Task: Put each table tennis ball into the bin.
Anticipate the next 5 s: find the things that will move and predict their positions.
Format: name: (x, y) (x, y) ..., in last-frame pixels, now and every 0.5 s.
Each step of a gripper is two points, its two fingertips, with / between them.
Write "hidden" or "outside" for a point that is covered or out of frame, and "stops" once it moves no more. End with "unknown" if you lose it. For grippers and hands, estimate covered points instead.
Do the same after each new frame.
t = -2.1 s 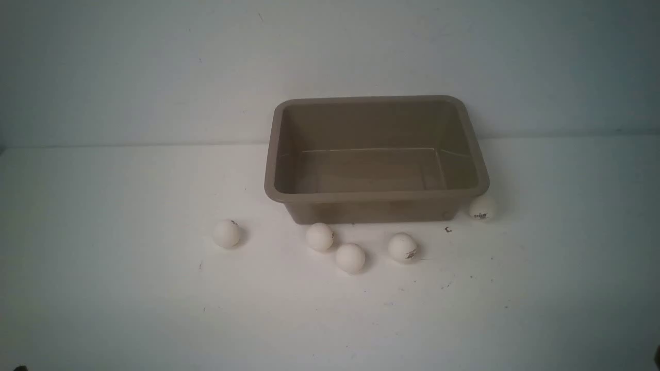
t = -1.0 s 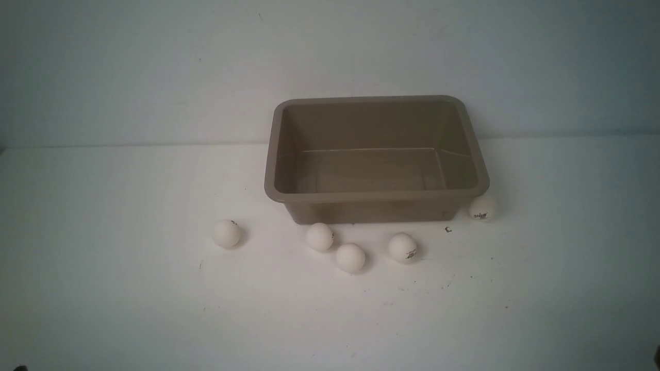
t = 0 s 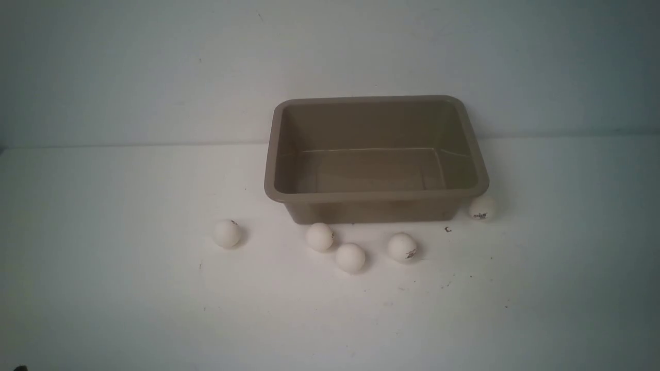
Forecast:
robot's left gripper: outside outside outside outside/(24, 360) outside outside/(10, 313) (52, 250)/(102, 269) (77, 229)/(123, 251) (72, 232)/(120, 256) stops
robot's right gripper: outside outside outside outside outside outside (615, 244)/outside (541, 201)/(571, 167) (569, 197)/(598, 172) (594, 158)/(619, 155) (529, 190)/(545, 176)

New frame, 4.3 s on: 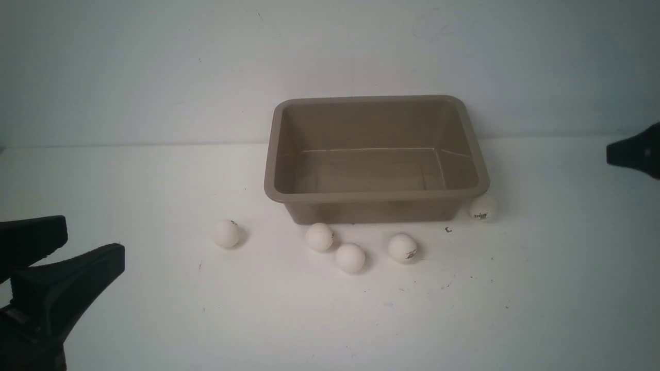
white table tennis ball: (483, 208) (483, 208) (483, 208) (483, 208) (483, 208) (478, 210) hidden hidden (435, 123) (426, 138) (405, 161)
robot's left gripper: (72, 232)/(119, 257) (72, 233)/(119, 257) (74, 235)/(121, 261) (77, 238)/(123, 265) (76, 237)/(123, 265) (76, 237)/(123, 265) (76, 237)/(123, 265) (76, 238)/(122, 266) (76, 238)/(122, 266) (88, 254)/(132, 283) (94, 264)/(137, 294)
robot's right gripper: (611, 156)/(643, 153) (546, 179)/(565, 167) (515, 196)/(530, 182) (485, 211)/(495, 192) (483, 207)/(494, 186) (475, 224)/(485, 205) (478, 207)/(488, 192) (511, 155)/(525, 139) (433, 137)/(446, 118) (429, 138)/(447, 114) (484, 120)/(507, 94)

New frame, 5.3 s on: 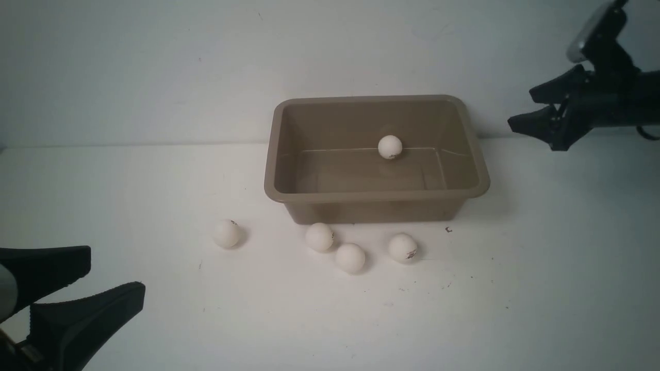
white table tennis ball: (390, 147) (393, 148) (397, 149) stops
robot's left gripper: (94, 263)/(137, 294) (92, 261)/(135, 292) (89, 256)/(133, 286) (86, 252)/(131, 282) stops
robot's right gripper: (511, 123)/(529, 98) (504, 160)/(517, 142) (476, 148)/(487, 129) (472, 166)/(481, 146) (459, 161)/(467, 142) (463, 147)/(469, 138) (472, 156)/(473, 153) (476, 164)/(485, 148) (471, 154)/(480, 134) (463, 152)/(472, 132) (456, 155)/(466, 134)

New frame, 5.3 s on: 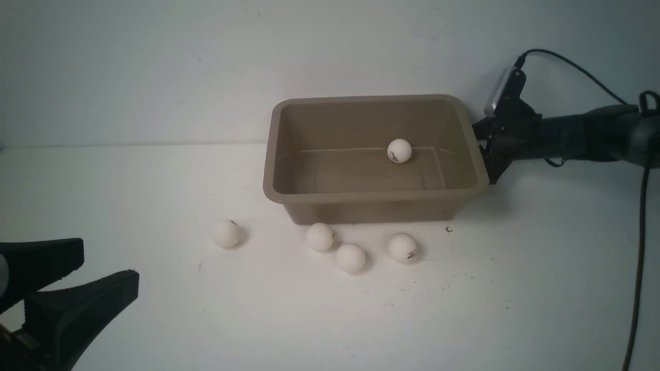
white table tennis ball: hidden hidden (474, 127) (488, 91) (412, 119) (408, 137) (405, 155) (399, 165) (392, 166) (383, 165) (376, 164)
robot's left gripper: (87, 255)/(132, 283) (88, 256)/(132, 284) (88, 256)/(132, 284) (88, 256)/(132, 284) (86, 254)/(131, 281) (80, 258)/(125, 286) (75, 260)/(120, 288) (119, 252)/(153, 270) (145, 176)/(175, 195) (202, 200)/(229, 216) (207, 212)/(234, 226)
robot's right gripper: (452, 157)/(461, 136) (457, 149)/(465, 134) (477, 139)/(486, 125) (496, 94)/(501, 76) (413, 131)/(417, 114) (417, 162)/(421, 145) (400, 123)/(412, 93) (407, 53)/(418, 15) (410, 58)/(421, 23) stops

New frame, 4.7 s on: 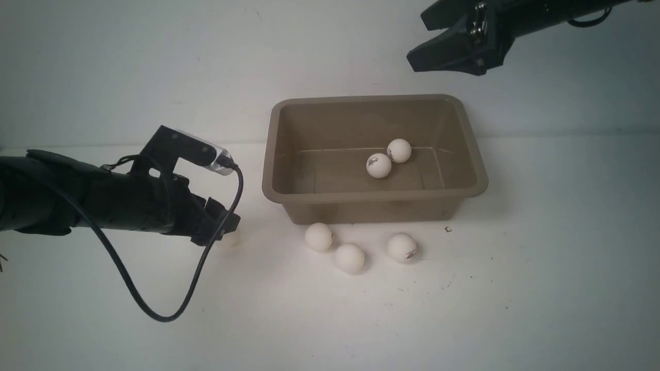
white table tennis ball: (227, 234) (227, 234) hidden hidden hidden (320, 142) (335, 168) (358, 180) (376, 188) (387, 186) (387, 181)
robot's left gripper: (208, 206)/(235, 221) (209, 219)/(236, 232) (217, 220)/(243, 231) (232, 224)/(249, 233) (261, 98)/(280, 109) (306, 125)/(333, 138) (270, 124)/(292, 140) (247, 169)/(268, 183) (263, 214)/(282, 223) (254, 82)/(276, 92) outside
robot's right gripper: (410, 58)/(421, 23) (410, 58)/(421, 23) (407, 53)/(419, 19) (407, 53)/(419, 19) (406, 52)/(418, 18) (406, 51)/(418, 17) (406, 51)/(417, 17) (406, 50)/(417, 17) (406, 50)/(417, 17) (403, 46)/(415, 12) (403, 44)/(415, 12)

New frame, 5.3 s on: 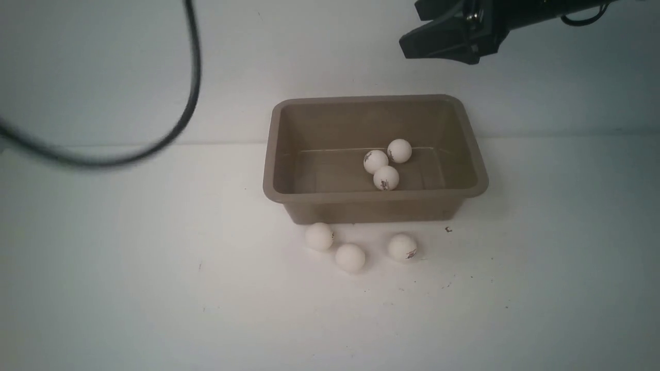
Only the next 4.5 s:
white table tennis ball: (320, 237) (320, 237) (320, 237) (320, 237) hidden hidden hidden hidden hidden (323, 167)
white table tennis ball: (351, 258) (351, 258) (351, 258) (351, 258) (351, 258) (352, 258) (368, 268) (373, 269) stops
robot's left gripper: outside (228, 163)/(245, 168) (284, 231)/(301, 240) (293, 250)/(316, 264) (301, 230)/(325, 241) (318, 239)/(335, 246) (299, 245)/(317, 255) (281, 143)/(302, 156) (311, 119)/(329, 133) (294, 79)/(324, 99)
robot's right gripper: (402, 44)/(415, 12) (402, 43)/(415, 12) (407, 52)/(419, 19) (407, 52)/(419, 19) (407, 52)/(419, 19) (407, 52)/(419, 19) (407, 53)/(419, 19) (408, 54)/(420, 21) (442, 103)/(457, 72) (397, 181)/(410, 148)

